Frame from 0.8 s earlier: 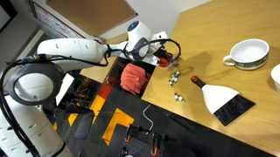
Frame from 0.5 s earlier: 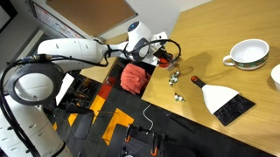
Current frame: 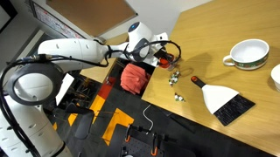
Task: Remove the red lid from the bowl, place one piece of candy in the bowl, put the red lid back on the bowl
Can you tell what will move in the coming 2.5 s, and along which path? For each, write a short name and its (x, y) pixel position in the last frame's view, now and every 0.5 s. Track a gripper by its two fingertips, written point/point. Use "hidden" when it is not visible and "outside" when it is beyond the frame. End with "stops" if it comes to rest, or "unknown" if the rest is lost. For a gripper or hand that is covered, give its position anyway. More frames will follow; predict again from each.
gripper: (171, 62)/(171, 61) (171, 62)/(171, 62) (171, 62)/(170, 62) (172, 62)/(169, 61) (174, 61)/(166, 59) (173, 61)/(163, 59)

